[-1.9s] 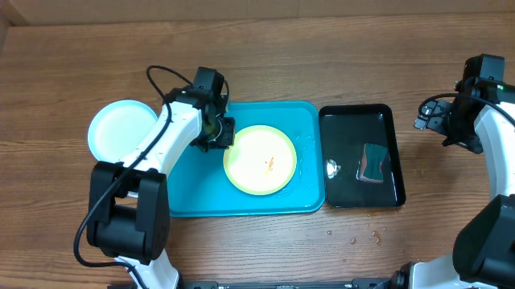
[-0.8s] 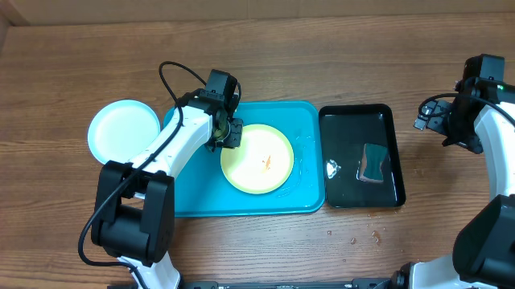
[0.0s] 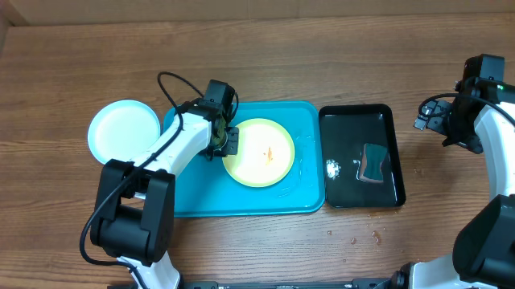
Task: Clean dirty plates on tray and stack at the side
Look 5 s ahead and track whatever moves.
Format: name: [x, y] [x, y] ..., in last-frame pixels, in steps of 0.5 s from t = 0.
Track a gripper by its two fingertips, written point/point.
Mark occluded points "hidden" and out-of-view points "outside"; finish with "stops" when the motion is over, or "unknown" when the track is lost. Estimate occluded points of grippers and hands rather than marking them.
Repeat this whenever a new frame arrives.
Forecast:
green sponge: [373, 163] [373, 163] [373, 163] [373, 163] [373, 163] [373, 165] [369, 164] [359, 160] [354, 161] [353, 165] [352, 165]
robot's right gripper: [421, 127]/[462, 142] [421, 126]/[462, 142] [397, 131]/[417, 143] [368, 161]/[390, 167] [363, 160]/[384, 165] [373, 165]/[374, 165] [372, 150]/[372, 150] [355, 153]/[355, 152] [355, 157]/[355, 157] [353, 165]/[353, 165] [357, 155]/[357, 155]

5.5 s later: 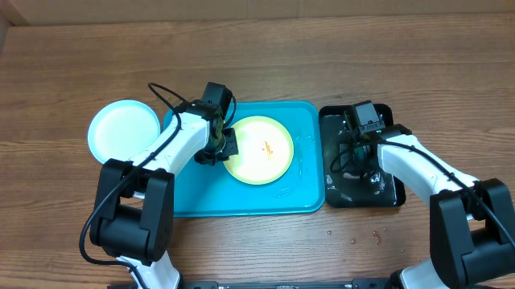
yellow plate: [258, 150] [258, 150] [259, 151] [265, 152] [269, 153] [269, 153] [269, 153] [272, 154] stops
green sponge: [352, 165] [358, 159] [361, 157] [345, 139] [295, 129] [266, 150] [262, 153] [268, 154] [274, 152] [278, 145] [283, 139]
robot's left gripper: [222, 157]/[223, 157] [222, 157]/[223, 157] [224, 157]/[224, 157] [229, 159]/[229, 159] [233, 158]/[233, 158] stops
robot's right gripper: [355, 163]/[355, 163] [358, 151]/[358, 151] [360, 154]/[360, 154] [361, 139]/[361, 139] [292, 129]/[292, 129] [267, 154]/[267, 154] [261, 157]/[261, 157] [268, 160]/[268, 160] [283, 158]/[283, 158] [299, 152]/[299, 152] [284, 141]/[284, 141]

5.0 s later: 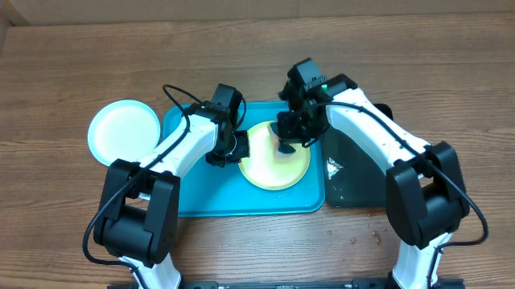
yellow plate: [274, 155] [274, 155] [274, 155] [274, 155] [273, 156] [273, 156] [273, 156] [271, 151] [269, 146] [268, 141] [278, 115]
green sponge: [283, 139] [290, 140] [295, 152] [308, 146] [322, 140] [338, 138] [365, 151] stops
robot's left gripper: [237, 159]/[237, 158] [237, 158]/[237, 158] [237, 158]/[237, 158] [236, 158]/[236, 158] [236, 158]/[236, 158] [236, 158]/[236, 158] [236, 158]/[236, 158] [233, 157]/[239, 157] [234, 159]/[239, 158] [233, 148]/[234, 147] [237, 109]/[237, 109]
robot's right gripper: [283, 140]/[283, 140] [289, 137]/[289, 137] [297, 149]/[297, 149] [281, 160]/[281, 160] [277, 154]/[277, 154] [350, 134]/[350, 134] [371, 152]/[371, 152] [361, 146]/[385, 146] [401, 122]/[442, 131] [406, 122]/[447, 133] [406, 121]/[447, 133]

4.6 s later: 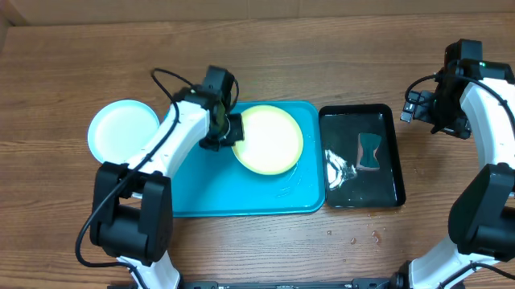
yellow plate: [267, 140] [286, 114] [322, 118] [342, 125] [349, 118] [351, 114] [358, 104] [357, 96] [357, 96] [321, 96] [285, 97]
robot's left gripper: [232, 141]/[232, 141] [245, 104]/[245, 104] [291, 113]/[291, 113] [315, 118]/[315, 118] [325, 115]/[325, 115] [327, 112]/[327, 112] [339, 97]/[340, 97] [341, 91]/[341, 91] [341, 91]/[341, 91] [311, 110]/[311, 110] [238, 98]/[238, 98]

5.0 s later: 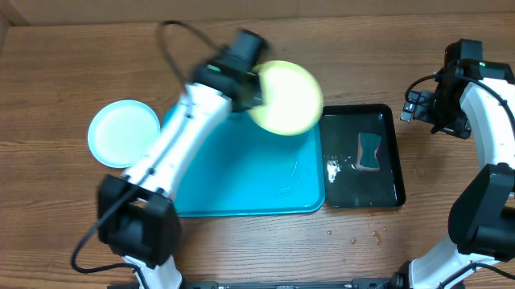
yellow plate: [285, 97] [142, 103] [104, 124] [115, 127] [126, 131] [126, 131] [126, 131] [126, 131] [125, 136] [124, 148] [123, 151]
light blue plate: [124, 133] [124, 133] [124, 133] [124, 133] [125, 132] [125, 132] [125, 132] [125, 132] [124, 137] [124, 148] [123, 152]
robot's left gripper: [238, 98]/[238, 98] [106, 127]/[106, 127] [77, 148]/[77, 148] [92, 147]/[92, 146] [86, 156]/[107, 135] [113, 137]/[113, 137] [118, 153]/[118, 153] [113, 152]/[113, 152] [118, 164]/[118, 164] [124, 180]/[124, 180] [107, 135]/[124, 121]

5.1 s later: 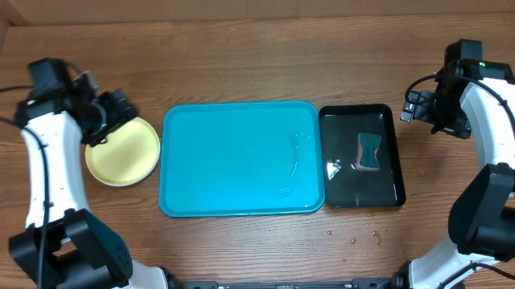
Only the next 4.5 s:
robot's left gripper: [115, 128]/[142, 108] [141, 121]/[174, 104] stops
robot's right gripper: [406, 121]/[447, 132] [406, 121]/[447, 132] [406, 121]/[447, 132] [415, 105]/[459, 117] [393, 108]/[449, 108] [409, 192]/[466, 190] [427, 202]/[487, 202] [450, 169]/outside [404, 167]/[460, 152] [376, 161]/[423, 150]

